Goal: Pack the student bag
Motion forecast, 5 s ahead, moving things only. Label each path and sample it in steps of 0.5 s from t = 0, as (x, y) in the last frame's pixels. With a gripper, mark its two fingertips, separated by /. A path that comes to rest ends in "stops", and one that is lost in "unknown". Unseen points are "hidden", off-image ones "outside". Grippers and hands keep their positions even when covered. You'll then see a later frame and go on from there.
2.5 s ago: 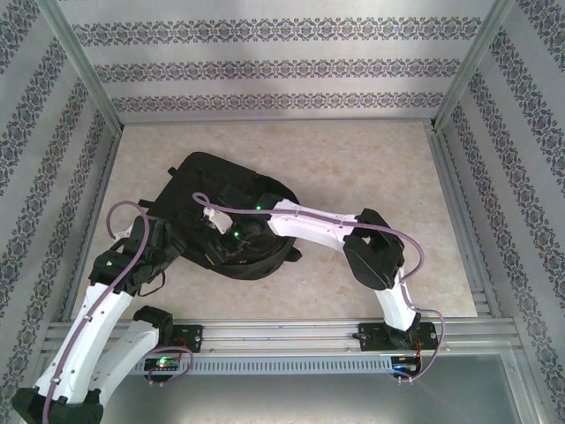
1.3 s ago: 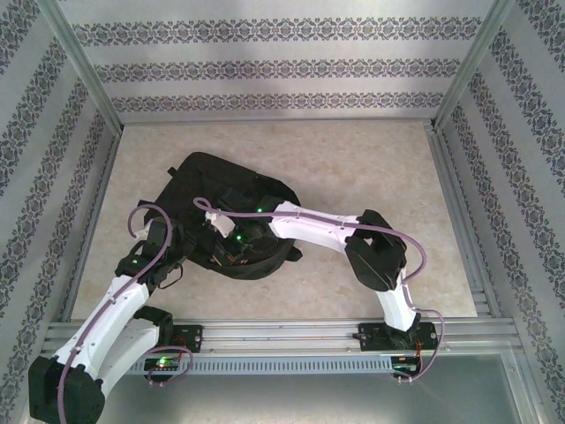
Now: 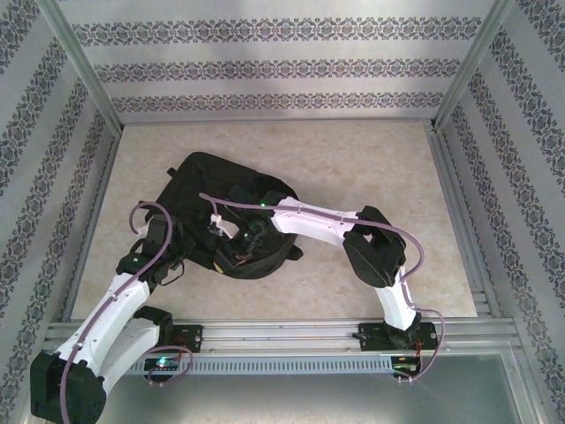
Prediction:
black backpack: (226, 216) (226, 216) (226, 216) (227, 216) (227, 216) (227, 216) (227, 215) (228, 214) (230, 209) (256, 198) (262, 200)
robot's left gripper: (187, 240)/(187, 240) (187, 240)/(187, 240) (188, 240)/(188, 240) (187, 239)/(188, 239) (187, 239)/(188, 238) (187, 239)/(188, 238) (188, 239)/(188, 239) (188, 237)/(188, 237) (187, 232)/(187, 232) (210, 207)/(211, 206) (206, 192)/(215, 184)
robot's right gripper: (220, 271)/(227, 267) (225, 275)/(231, 270) (229, 274)/(235, 267) (239, 265)/(243, 261) (234, 267)/(238, 264) (226, 268)/(232, 265) (230, 267)/(230, 267) (237, 265)/(237, 265) (277, 261)/(277, 261) (275, 257)/(275, 257) (243, 248)/(243, 248)

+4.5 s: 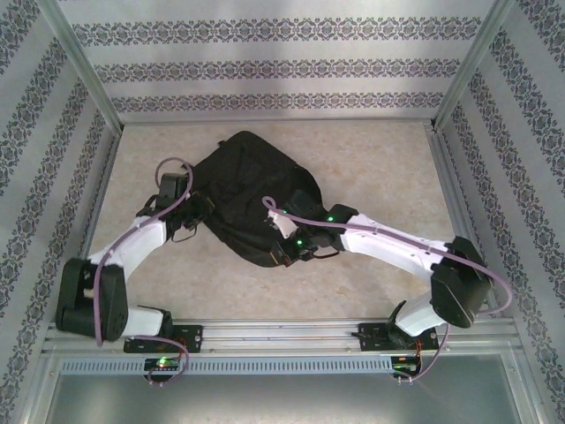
robot's left gripper: (209, 207)/(210, 207) (206, 191)/(215, 183) (213, 224)/(218, 218) (215, 231)/(222, 224) (220, 227)/(224, 224) (216, 224)/(217, 224) (213, 217)/(213, 216) (181, 201)/(194, 190) (180, 230)/(189, 220) (187, 228)/(196, 219) (198, 232)/(207, 223)
robot's right gripper: (276, 257)/(276, 257) (244, 248)/(244, 248) (238, 246)/(238, 246) (237, 248)/(237, 248) (237, 249)/(237, 249) (255, 255)/(255, 255) (273, 250)/(273, 250) (221, 238)/(221, 238) (214, 232)/(214, 232) stops

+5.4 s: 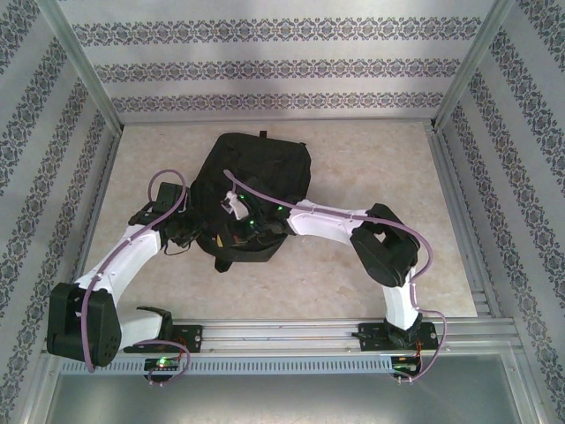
black backpack: (252, 197) (252, 197) (251, 197) (247, 196) (243, 196) (241, 195) (241, 195) (248, 199) (259, 204) (270, 210) (275, 213)
robot's left gripper: (200, 228)/(202, 226) (201, 228)/(202, 227) (188, 225)/(196, 218) (162, 226)/(178, 208) (180, 246)/(192, 230) (191, 240)/(194, 237) (191, 239)/(192, 238) (191, 238)/(192, 238) (226, 242)/(229, 241) (271, 274)/(274, 274) (271, 280)/(276, 280)
robot's right gripper: (221, 243)/(221, 243) (246, 247)/(246, 247) (266, 244)/(266, 244) (217, 241)/(217, 241) (210, 239)/(210, 239) (216, 245)/(216, 245) (241, 253)/(241, 253) (281, 232)/(281, 232) (306, 218)/(306, 218) (332, 229)/(332, 229) (337, 237)/(337, 237)

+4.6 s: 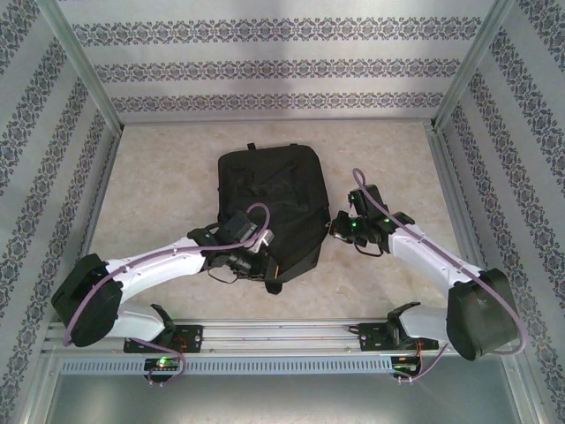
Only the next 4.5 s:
robot's left gripper: (271, 276)/(276, 276) (271, 281)/(275, 281) (264, 260)/(285, 265) (175, 194)/(206, 189) (156, 214)/(187, 209) (160, 200)/(190, 197) (162, 199)/(191, 197) (158, 205)/(189, 202) stops
robot's right gripper: (333, 230)/(333, 230) (337, 237)/(338, 237) (332, 213)/(358, 221) (348, 179)/(381, 178) (380, 191)/(412, 195) (365, 205)/(395, 205) (363, 192)/(393, 191) (364, 191)/(394, 191) (363, 198)/(394, 198) (367, 195)/(398, 196)

